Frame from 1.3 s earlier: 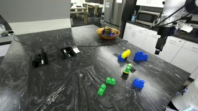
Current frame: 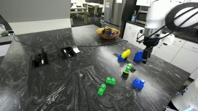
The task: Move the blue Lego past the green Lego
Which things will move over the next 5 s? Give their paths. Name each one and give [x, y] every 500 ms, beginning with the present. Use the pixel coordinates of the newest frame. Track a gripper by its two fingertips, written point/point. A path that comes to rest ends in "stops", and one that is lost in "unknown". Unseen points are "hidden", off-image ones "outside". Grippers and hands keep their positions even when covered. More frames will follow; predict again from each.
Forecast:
gripper: [148, 57]/[144, 63] [147, 57]/[143, 63] [144, 58]/[140, 63] [142, 63]/[136, 69] [142, 63]/[136, 69] [143, 67]/[137, 73] [143, 71]/[138, 79] [140, 74]/[136, 82] [141, 77]/[137, 85] [141, 78]/[138, 86] [139, 81]/[138, 85]

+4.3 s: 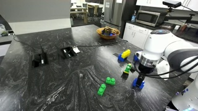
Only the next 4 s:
blue two-stud Lego block: [139, 84] [138, 84] [138, 83] [137, 74] [128, 60] [117, 53] [112, 55] [110, 60] [108, 65]
gripper: [141, 78]/[138, 86] [140, 80]/[138, 85] [139, 81]/[137, 84] [138, 73]/[137, 76] [129, 55]/[127, 57] [118, 50]/[115, 51] [114, 54]/[110, 54] [113, 61]/[109, 61] [113, 63]/[106, 61]

